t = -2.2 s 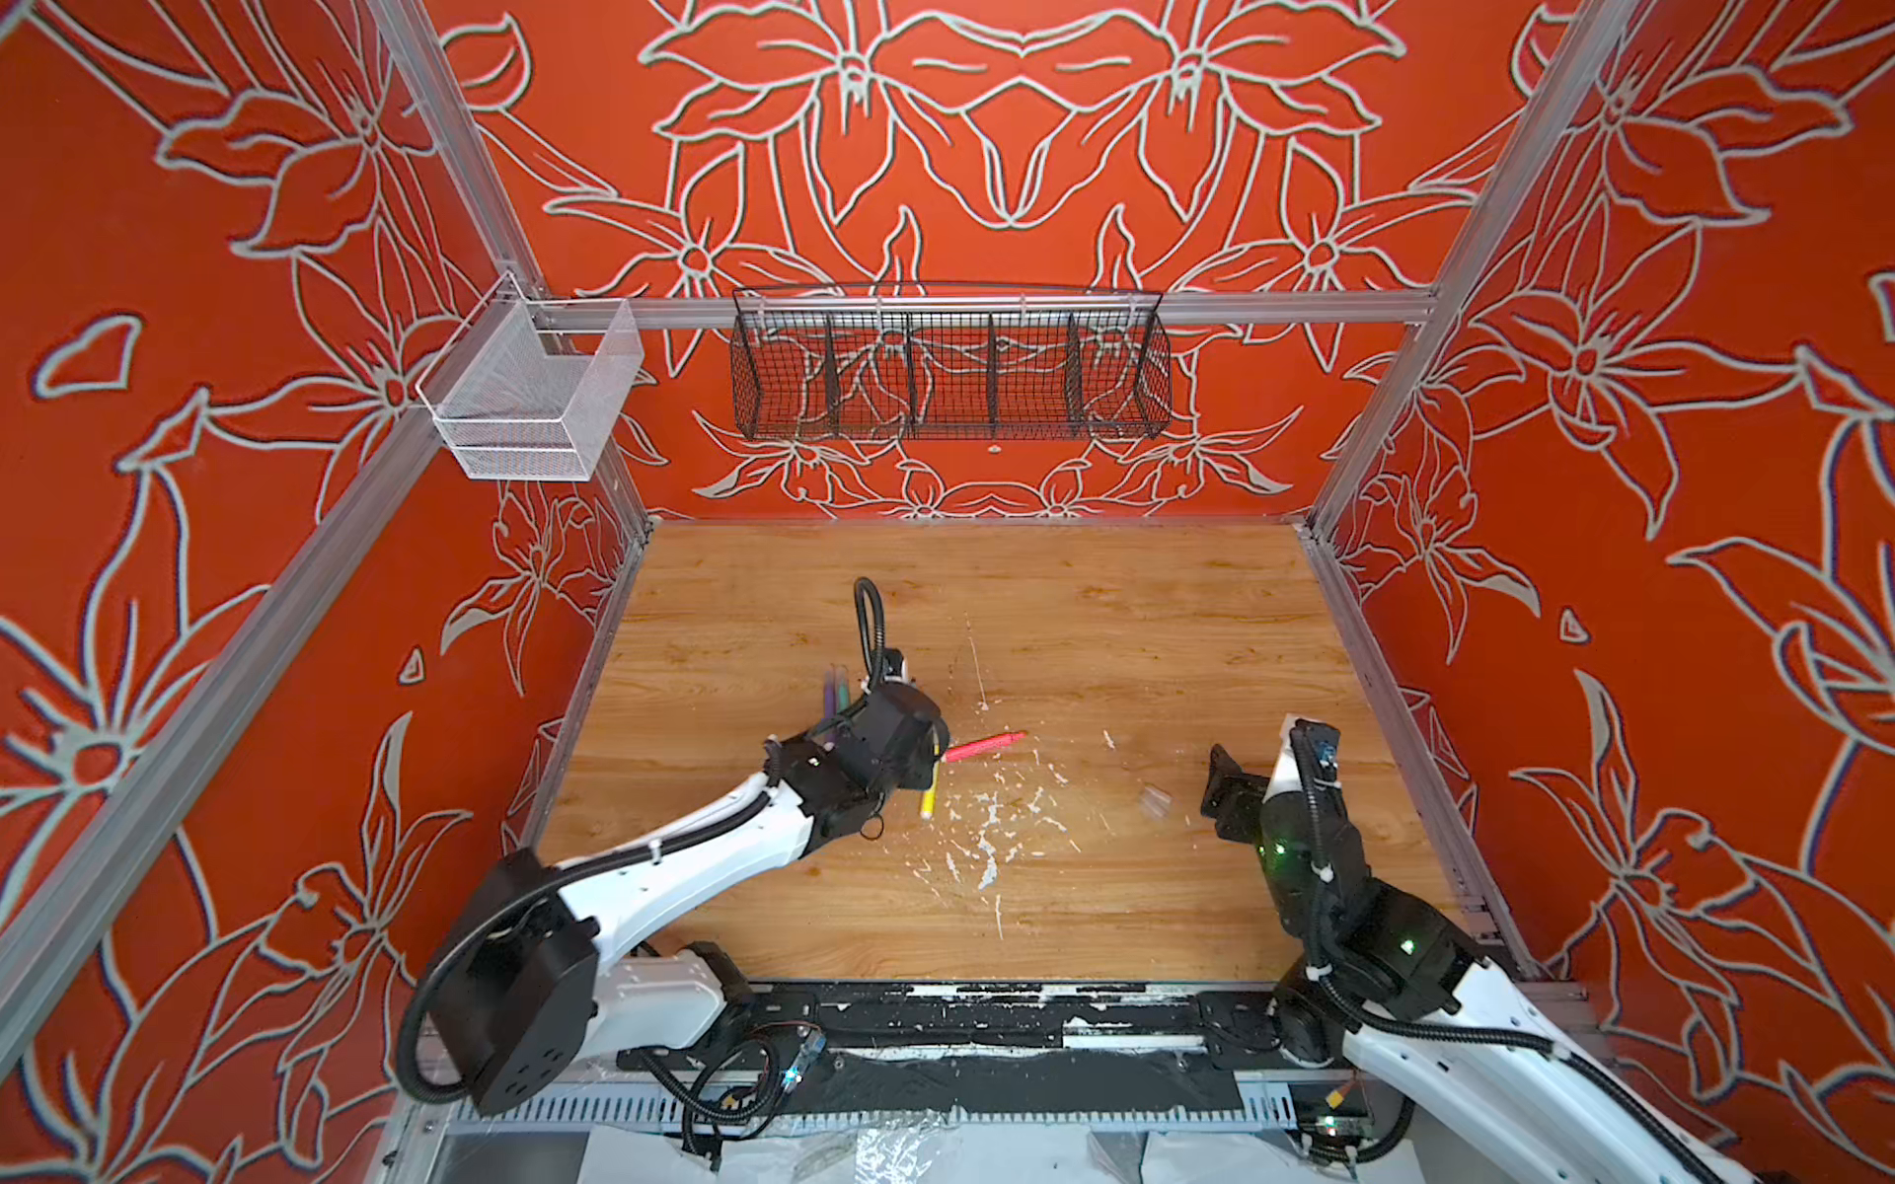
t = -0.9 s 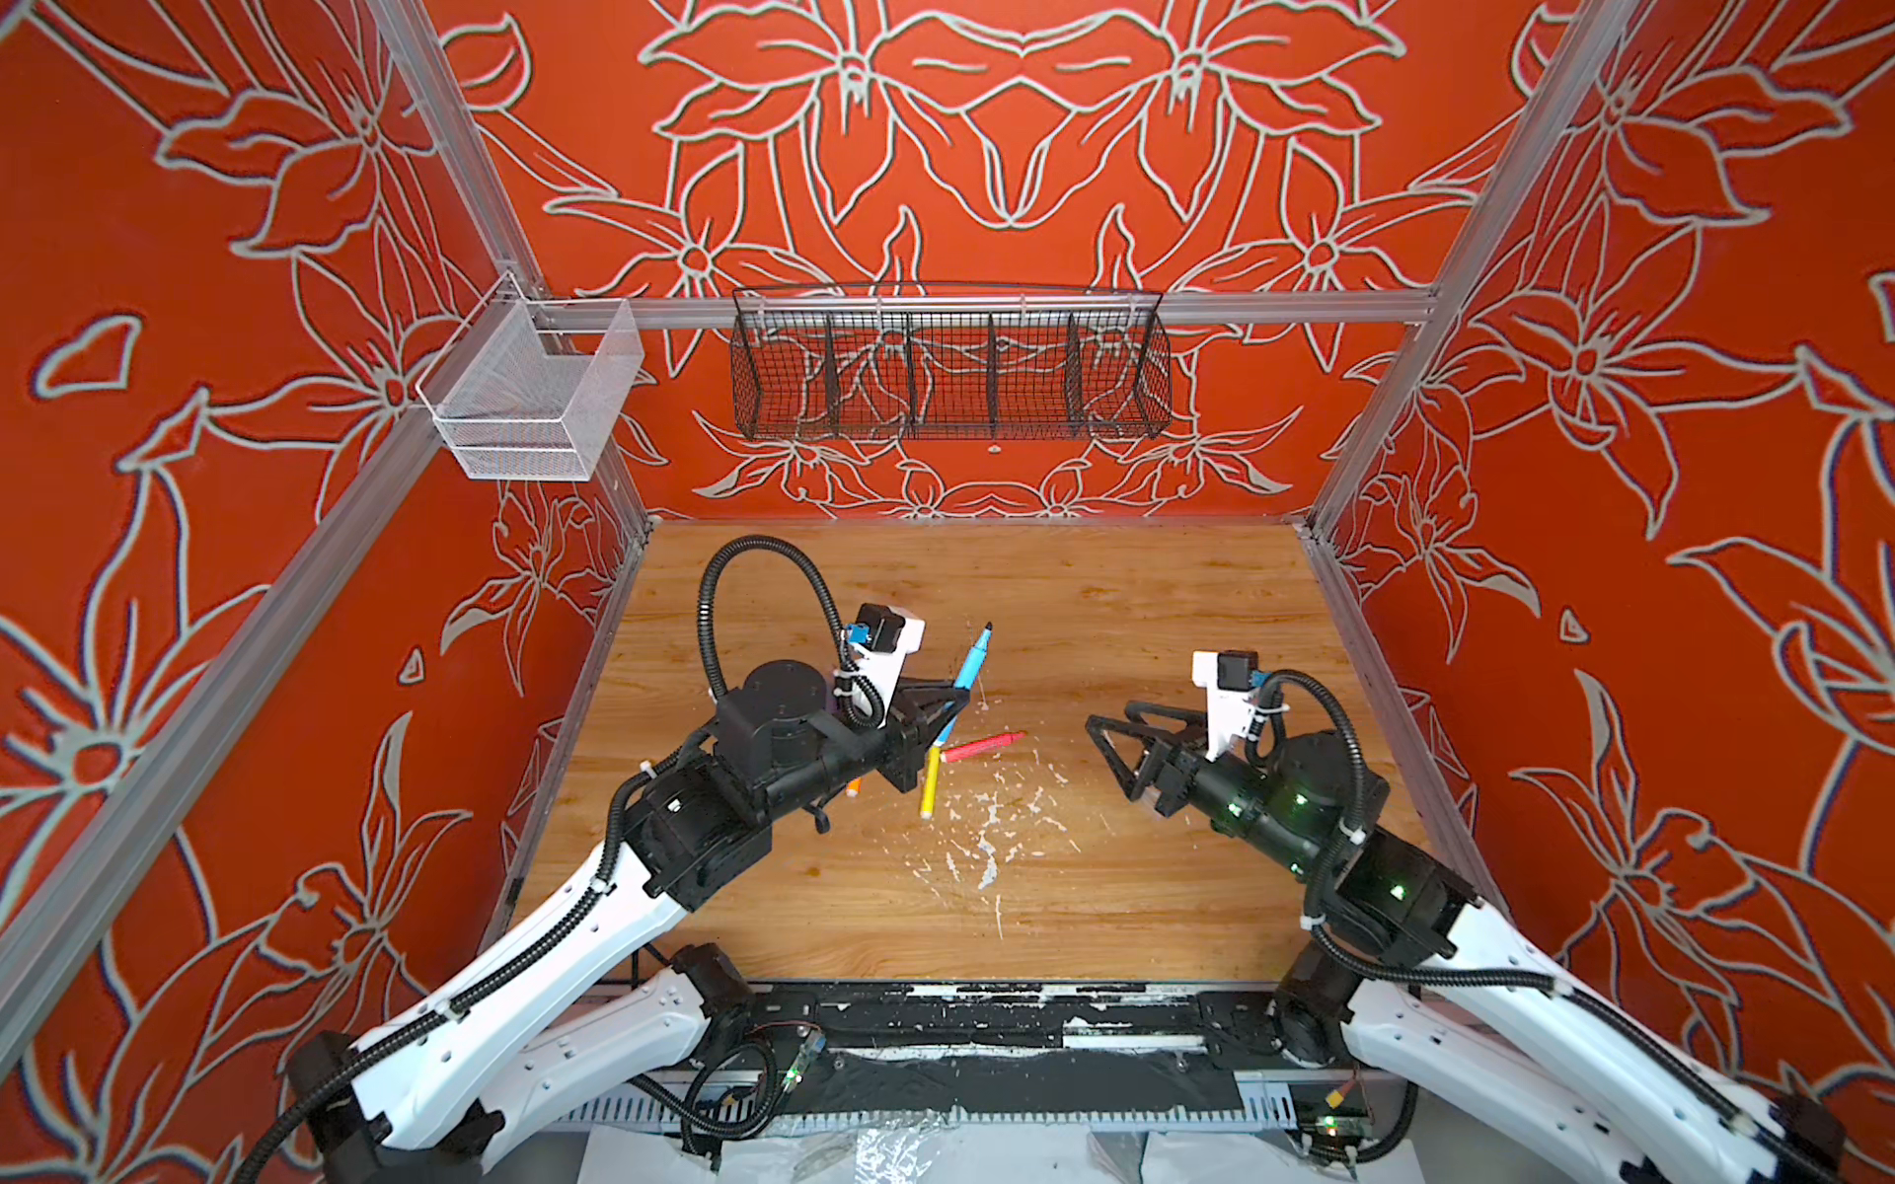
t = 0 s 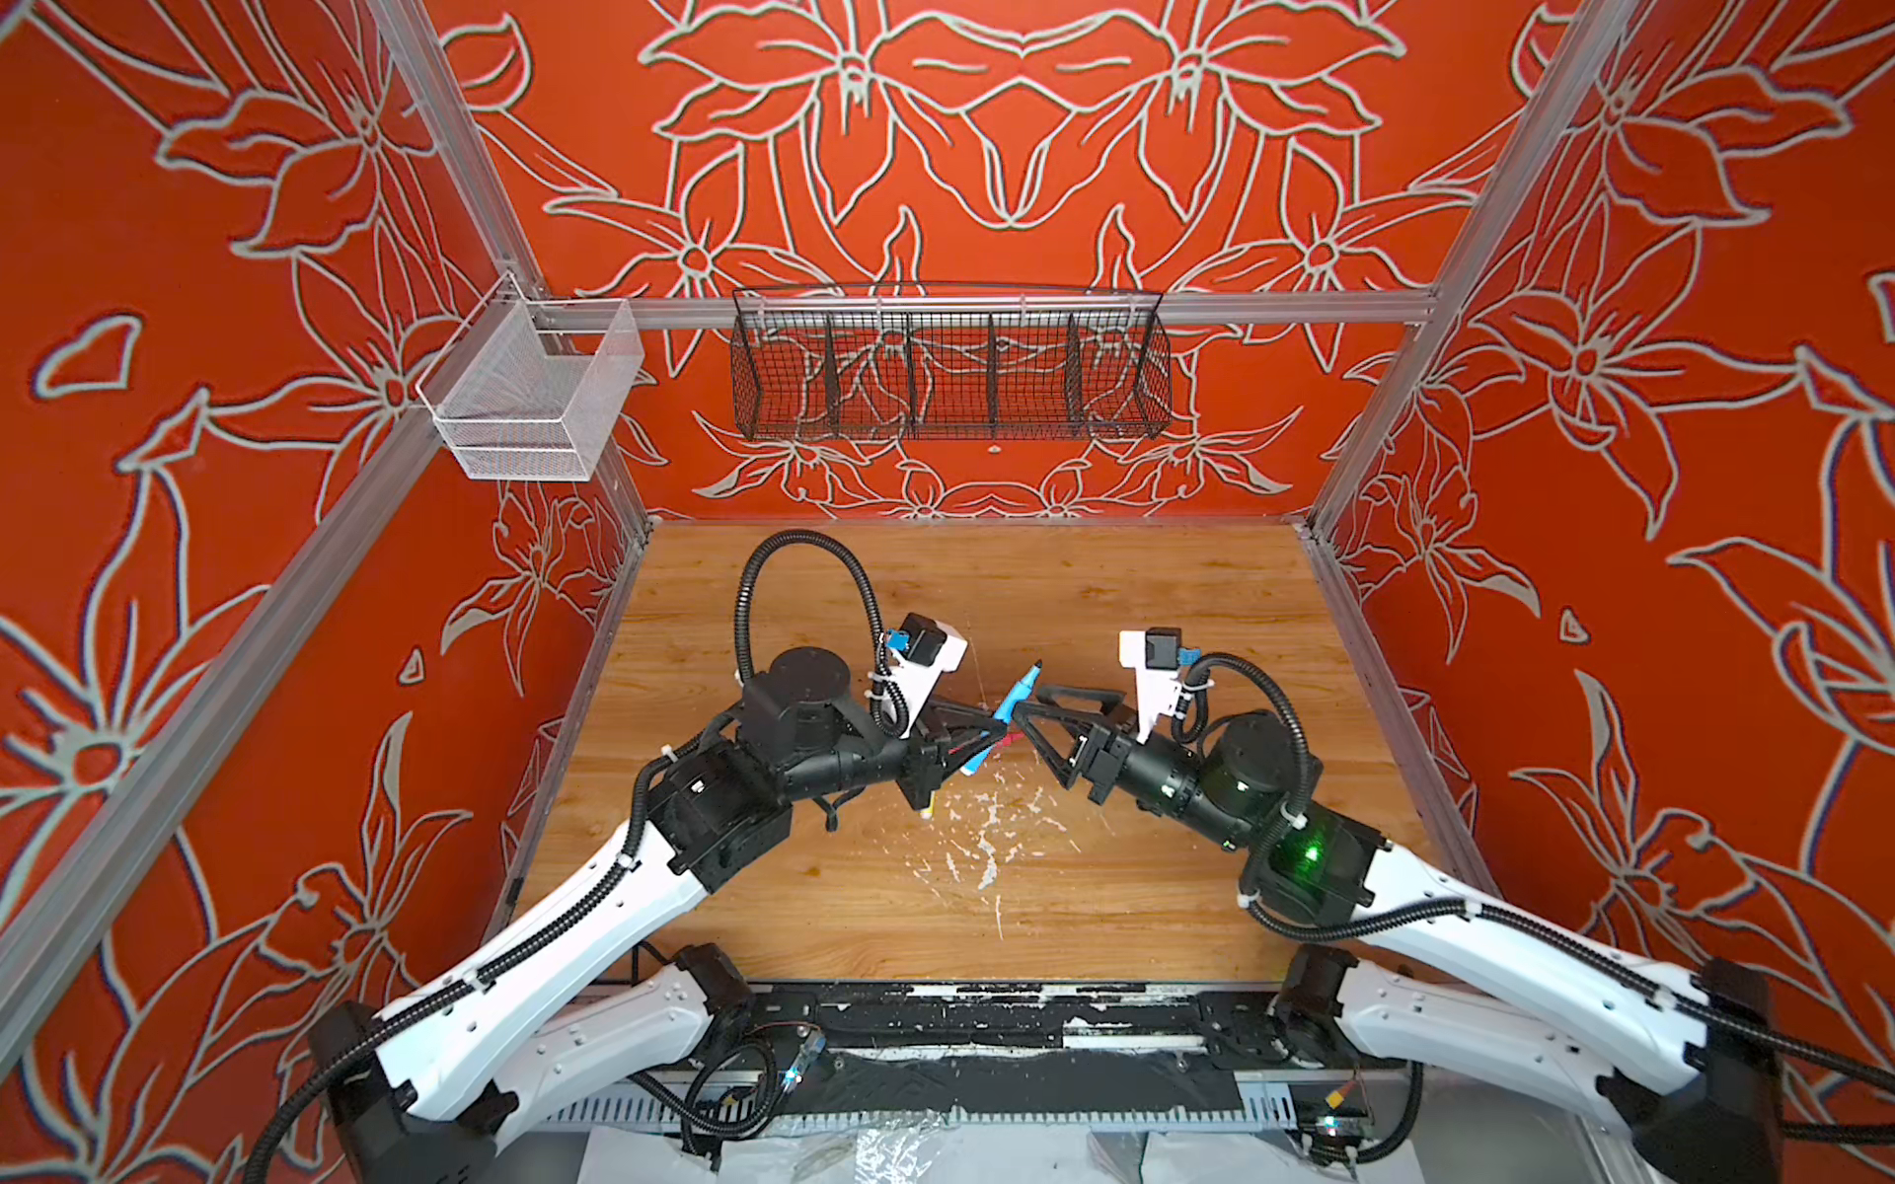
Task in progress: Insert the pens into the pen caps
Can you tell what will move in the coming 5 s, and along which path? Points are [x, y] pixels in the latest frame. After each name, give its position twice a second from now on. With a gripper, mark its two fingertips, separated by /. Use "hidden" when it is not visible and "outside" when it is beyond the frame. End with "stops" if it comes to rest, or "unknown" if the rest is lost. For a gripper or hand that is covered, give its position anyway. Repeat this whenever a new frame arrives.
blue pen: [1001, 719] [1008, 729] [1009, 729] [1008, 724] [1007, 717] [995, 696] [983, 693] [979, 692] stops
right gripper: [1036, 693]/[1016, 710] [1029, 688]/[1016, 698] [1022, 686]/[1011, 695] [1019, 683]/[1007, 693] [1048, 697]/[1033, 707] [1158, 758]/[1131, 761] [1143, 758]/[1137, 820] [1146, 771]/[1138, 828] [1128, 779]/[1119, 823] [1105, 764]/[1097, 805] [1090, 764]/[1083, 803]

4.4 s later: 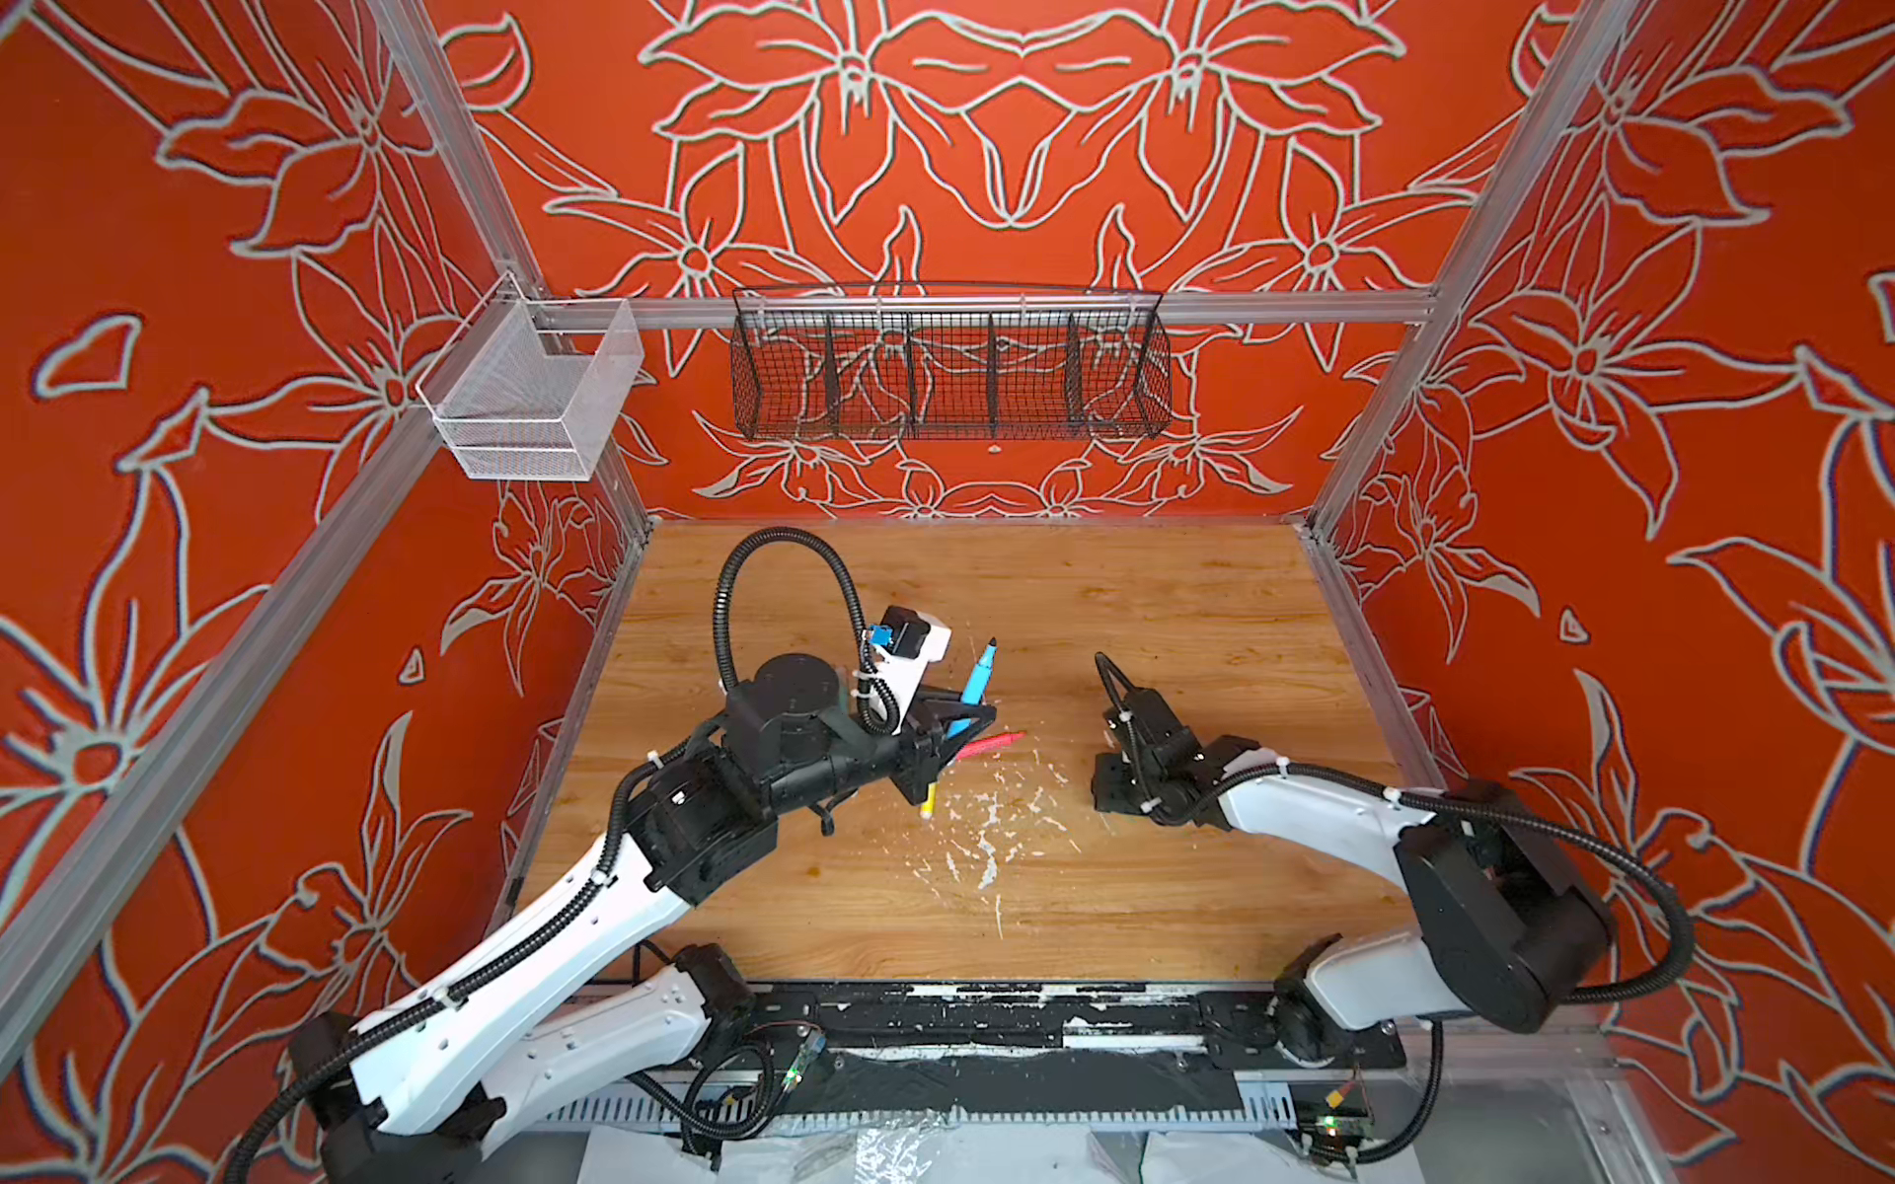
blue pen: [971, 693] [967, 695] [964, 696] [962, 697] [962, 699] [962, 699] [962, 699] [961, 699] [962, 700] [1002, 714] [1042, 729]
left gripper: [977, 702]/[995, 710] [975, 703]/[993, 712] [973, 704]/[991, 713] [970, 706]/[988, 714] [968, 707]/[986, 716] [968, 707]/[986, 716] [968, 707]/[986, 716] [968, 707]/[986, 716] [971, 709]/[989, 717] [1010, 726]/[1027, 735] [1048, 743]/[1066, 752]
right gripper: [1107, 764]/[1099, 805] [1092, 764]/[1085, 803] [1090, 773]/[1084, 810] [1092, 776]/[1086, 809] [1086, 772]/[1080, 799] [1082, 772]/[1076, 798] [1089, 787]/[1086, 808] [1086, 787]/[1085, 806] [1086, 784]/[1086, 801] [1118, 733]/[1113, 747] [1150, 681]/[1140, 692]

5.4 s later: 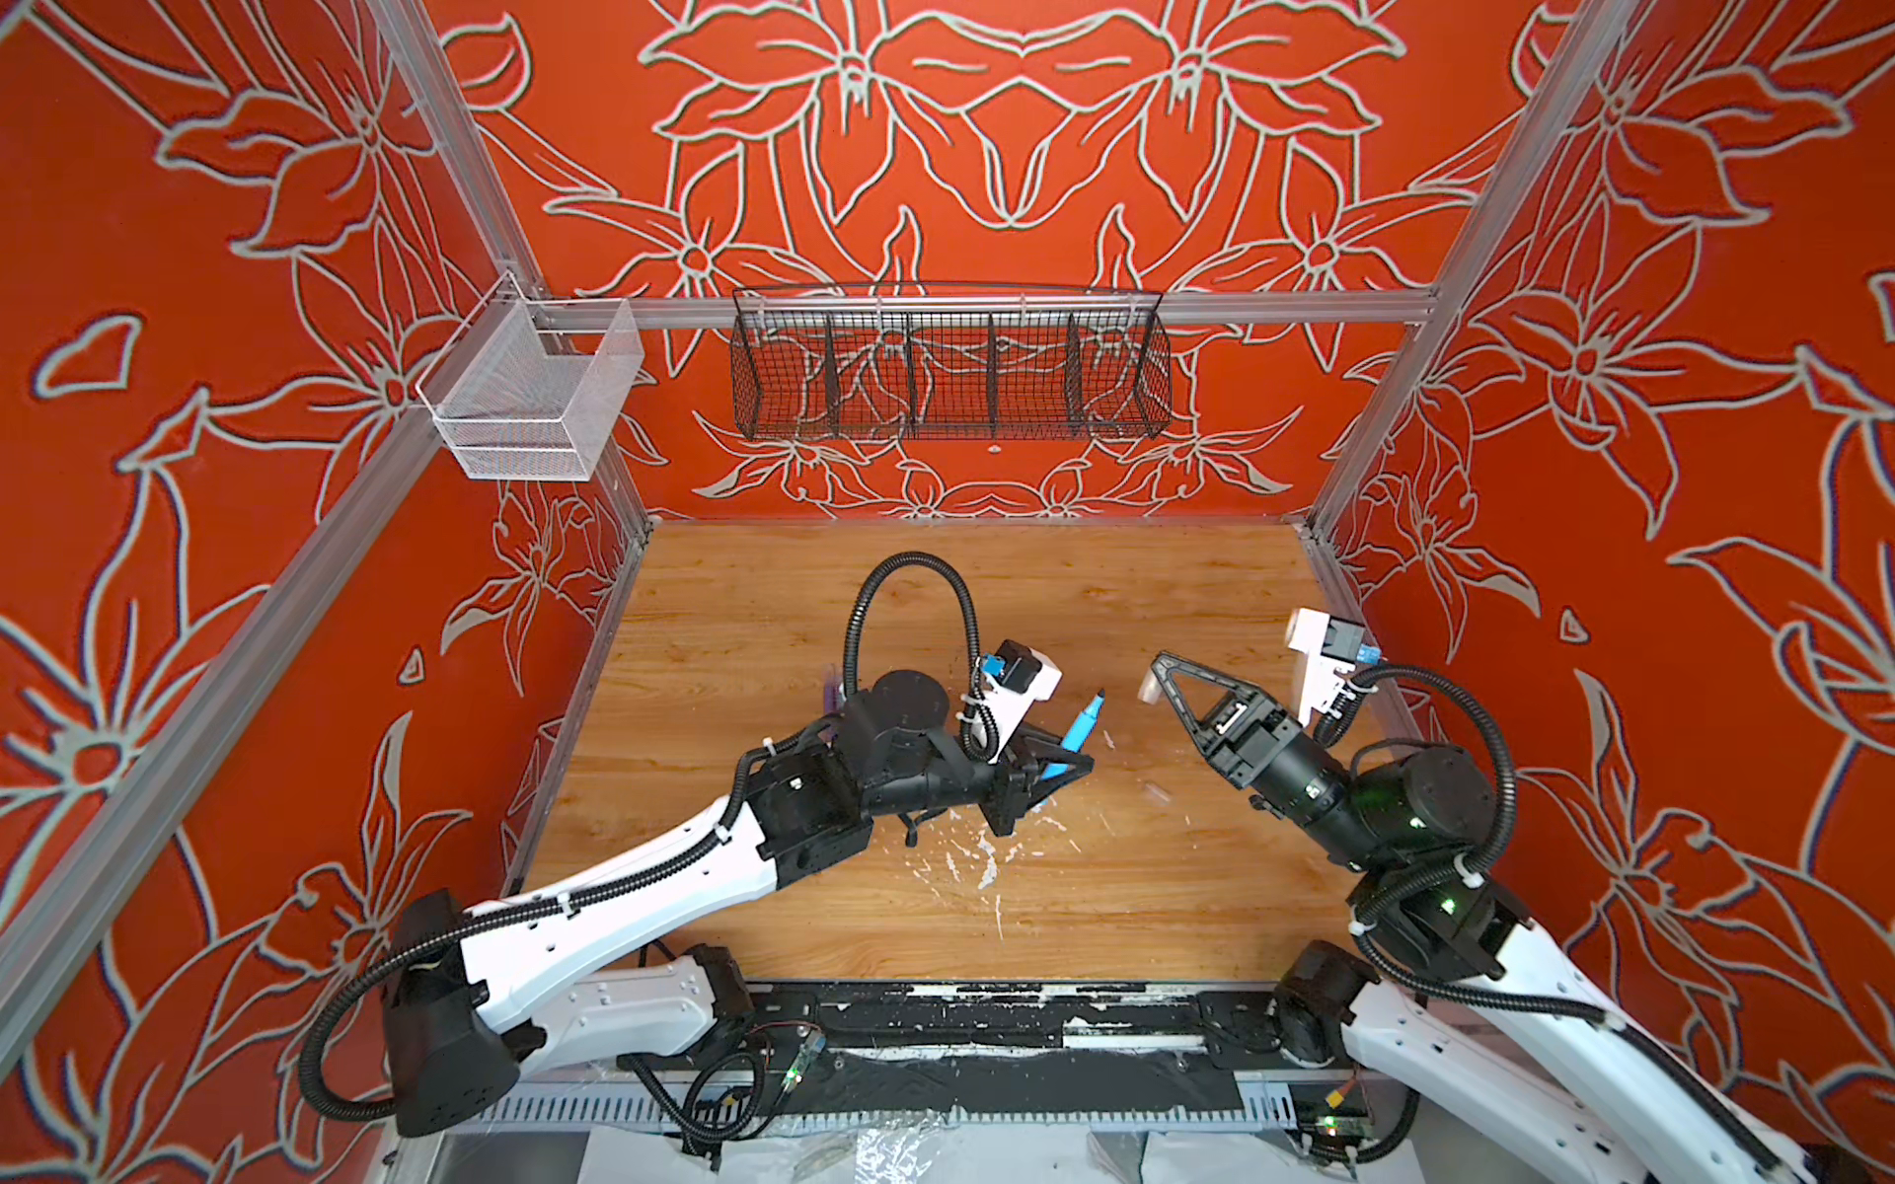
clear pen cap: [1149, 687] [1127, 687] [1122, 682] [1113, 681] [1116, 683] [1121, 682] [1125, 678] [1119, 681] [1102, 687] [1093, 716] [1069, 721]
right gripper: [1164, 657]/[1152, 666] [1139, 657]/[1127, 668] [1136, 652]/[1125, 664] [1128, 651]/[1116, 661] [1129, 655]/[1117, 664] [1134, 654]/[1122, 663] [1140, 648]/[1128, 657] [1134, 651]/[1122, 660] [1113, 657]/[1102, 666] [1110, 687]/[1099, 699] [1087, 695]/[1075, 705]

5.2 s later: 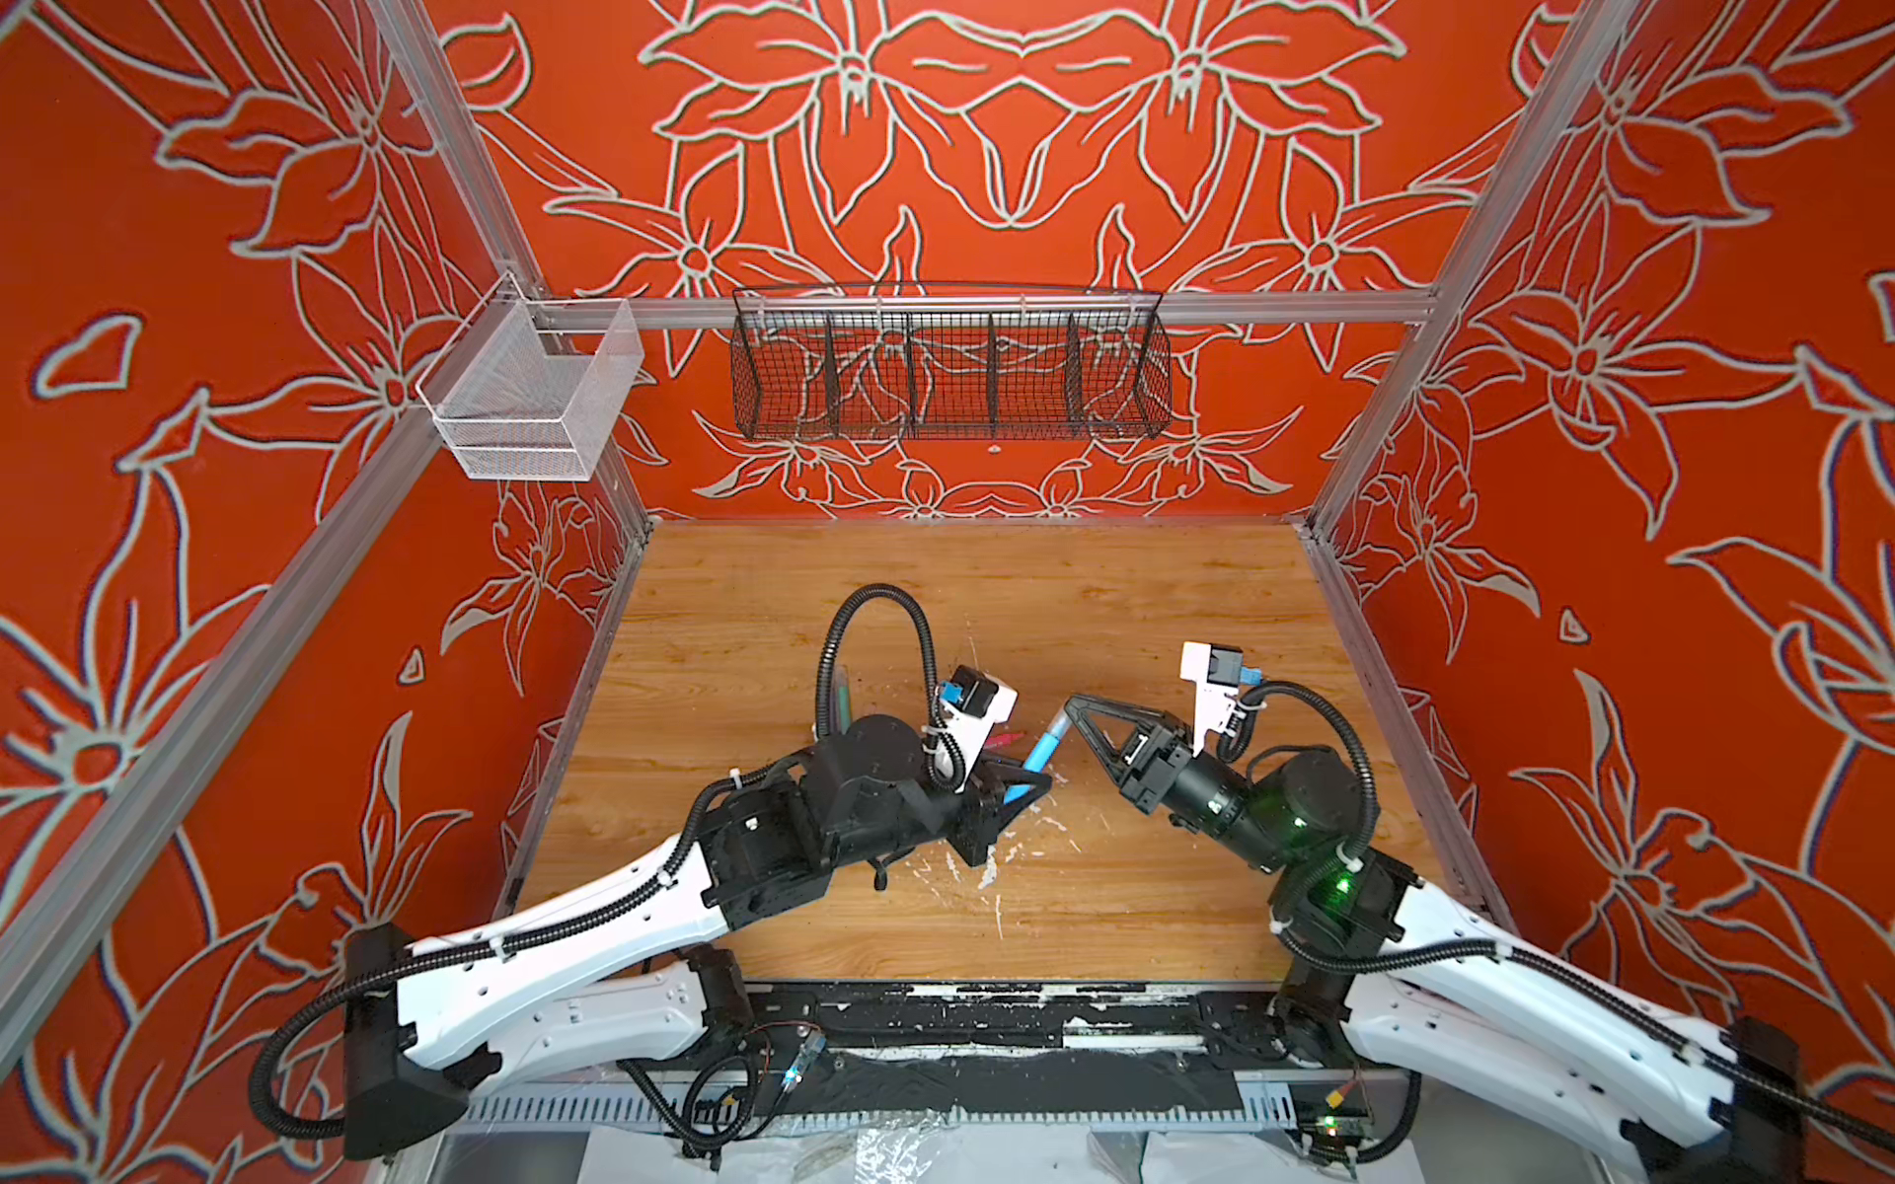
blue pen: [1036, 758] [1023, 759] [1017, 753] [1006, 727] [971, 700] [909, 764] hidden hidden hidden [915, 778] [915, 778]
clear pen cap: [1060, 722] [1047, 724] [1040, 720] [1031, 692] [990, 661] [912, 734] hidden hidden hidden hidden hidden
left gripper: [1036, 773]/[1051, 781] [1023, 771]/[1038, 780] [1017, 762]/[1032, 771] [1006, 737]/[1023, 746] [969, 714]/[985, 722] [900, 787]/[913, 790] [901, 784]/[916, 787] [903, 784]/[920, 787] [903, 784]/[926, 787] [911, 758]/[940, 764] [956, 729]/[984, 738]
right gripper: [1078, 699]/[1066, 707] [1065, 698]/[1053, 707] [1061, 693]/[1049, 705] [1049, 710]/[1032, 723] [1052, 743]/[1019, 763] [1180, 728]/[1131, 752] [1205, 715]/[1191, 766] [1226, 719]/[1206, 764] stops

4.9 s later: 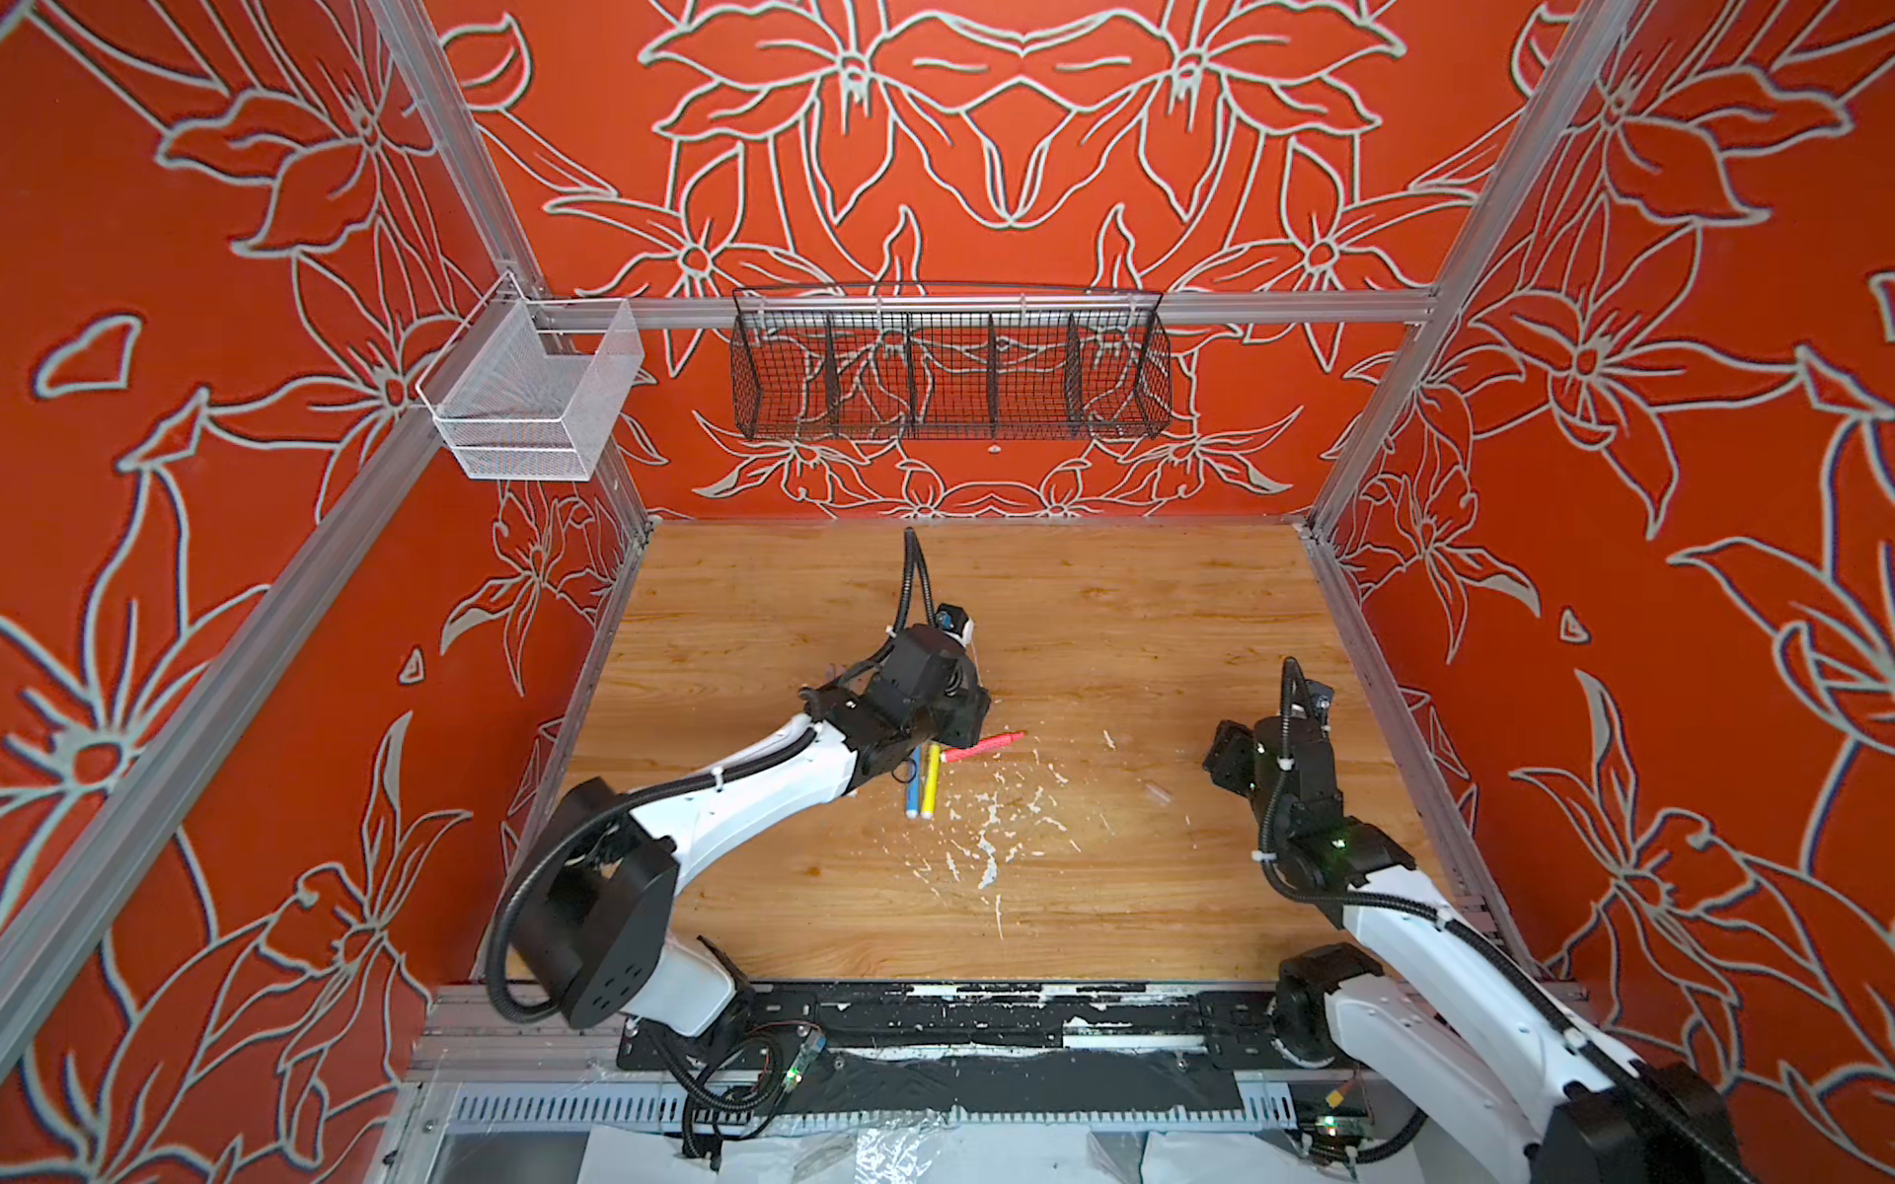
pink pen: [986, 746] [986, 746] hidden hidden [1024, 690] [1019, 682] [1031, 696] [1031, 703] [1022, 710] [1013, 713] [986, 684]
left gripper: [953, 725]/[983, 731] [968, 743]/[986, 764] [981, 744]/[992, 765] [990, 743]/[999, 755] [1010, 714]/[1021, 723] [1005, 708]/[1019, 717] [1011, 718]/[1024, 729] [1013, 726]/[1027, 738] [1001, 716]/[1033, 752] [1004, 731]/[1022, 749] [989, 707]/[1007, 716]
right gripper: [1223, 722]/[1205, 767] [1223, 722]/[1208, 767] [1223, 722]/[1207, 767] [1222, 723]/[1205, 767] [1220, 725]/[1205, 769] [1164, 718]/[1131, 729] [1060, 703]/[1024, 720] [1036, 685]/[1019, 693] [1022, 684]/[1010, 693] [1004, 693]/[992, 699] [1072, 719]/[1042, 728]

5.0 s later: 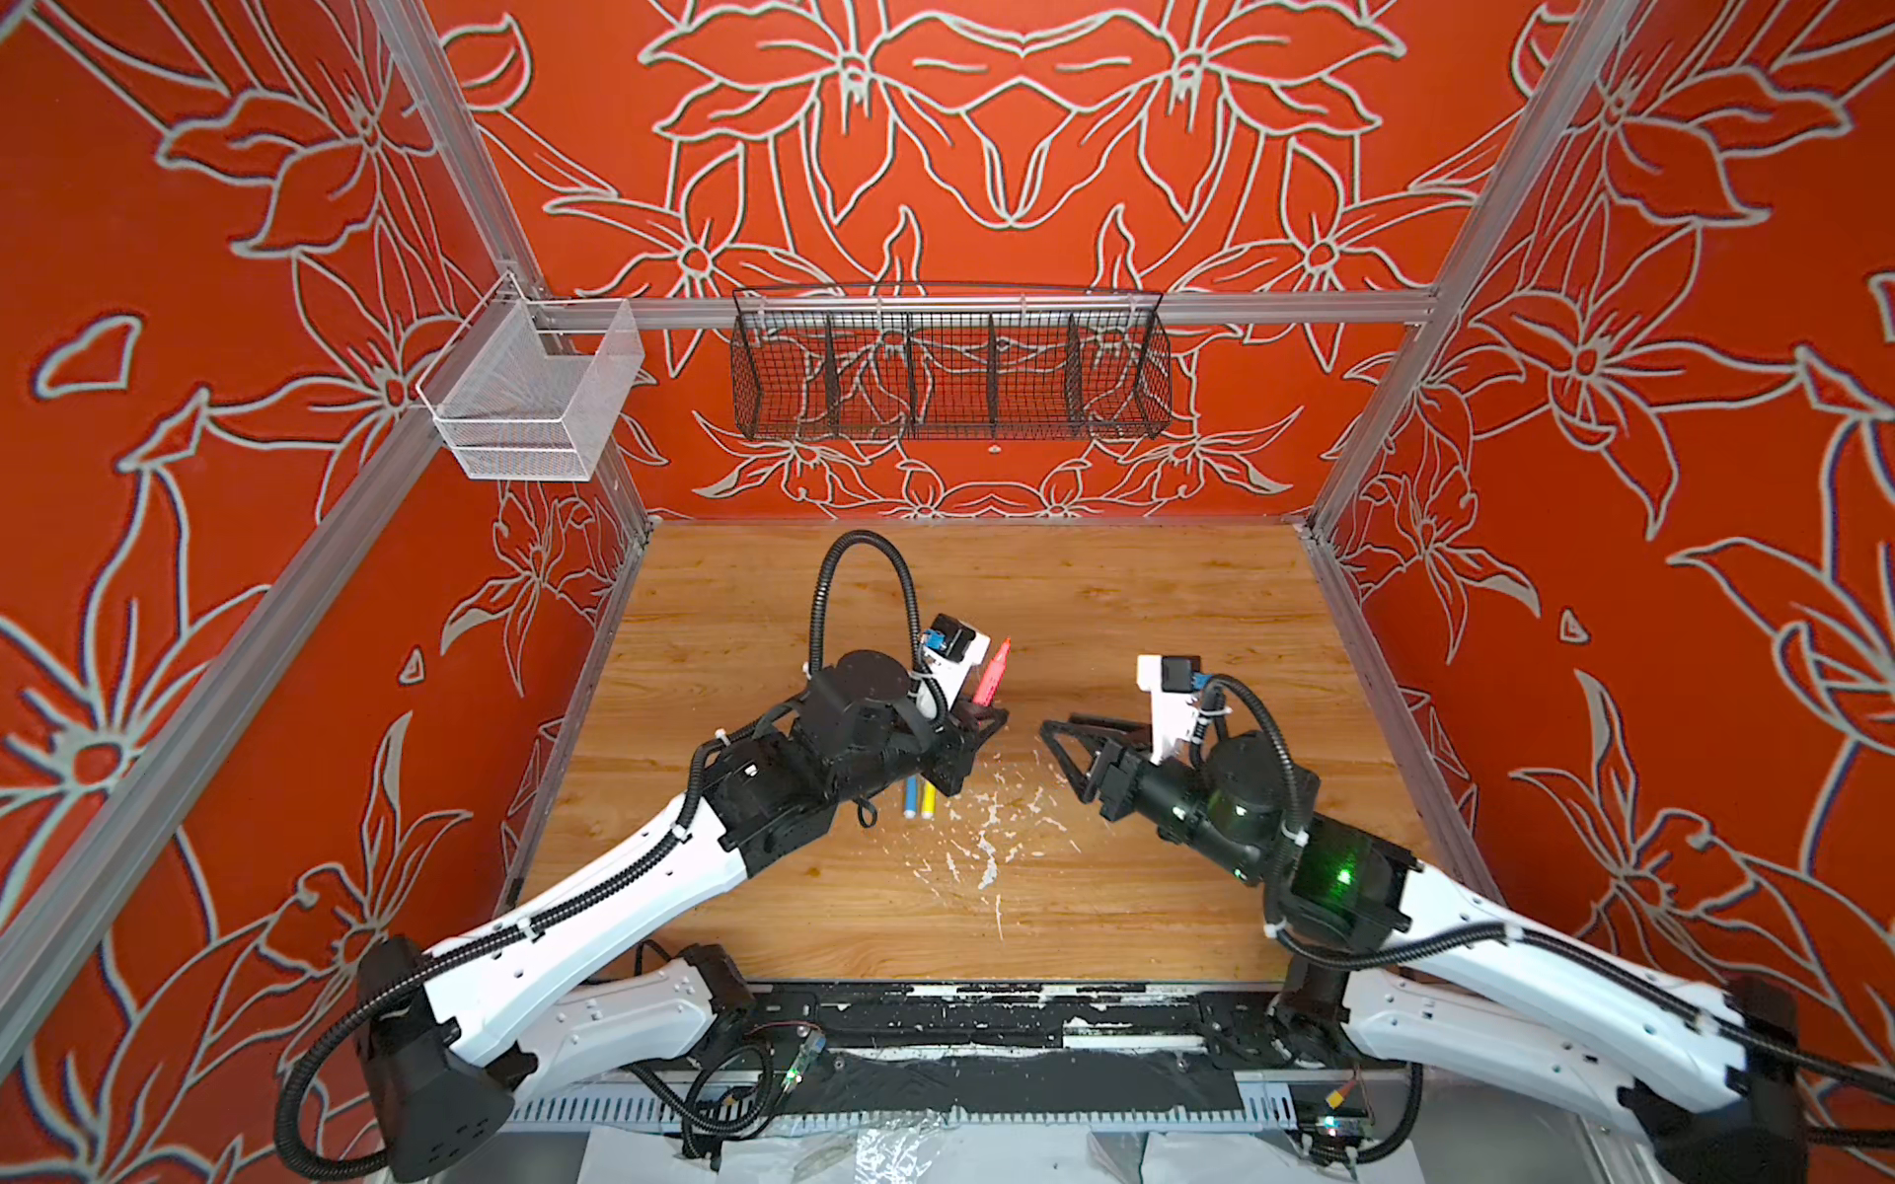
pink pen: [986, 684] [939, 663] [939, 663] [933, 660] [933, 660] [933, 660] [933, 660] [933, 660] [936, 664] [956, 672] [998, 687]
left gripper: [989, 707]/[1007, 716] [942, 681]/[962, 687] [942, 681]/[962, 687] [939, 678]/[959, 684] [939, 678]/[959, 684] [939, 678]/[959, 684] [939, 678]/[959, 684] [939, 678]/[959, 684] [942, 682]/[963, 687] [962, 691]/[982, 698] [1004, 710]/[1022, 718]
right gripper: [1072, 719]/[1042, 728] [1155, 781]/[1143, 832] [1140, 784]/[1128, 829] [1137, 764]/[1125, 802] [1113, 734]/[1102, 770] [1109, 739]/[1100, 770] [1104, 744]/[1099, 770] [1102, 758]/[1099, 776] [1103, 765]/[1102, 781] [1115, 737]/[1112, 750] [1141, 656]/[1130, 665]

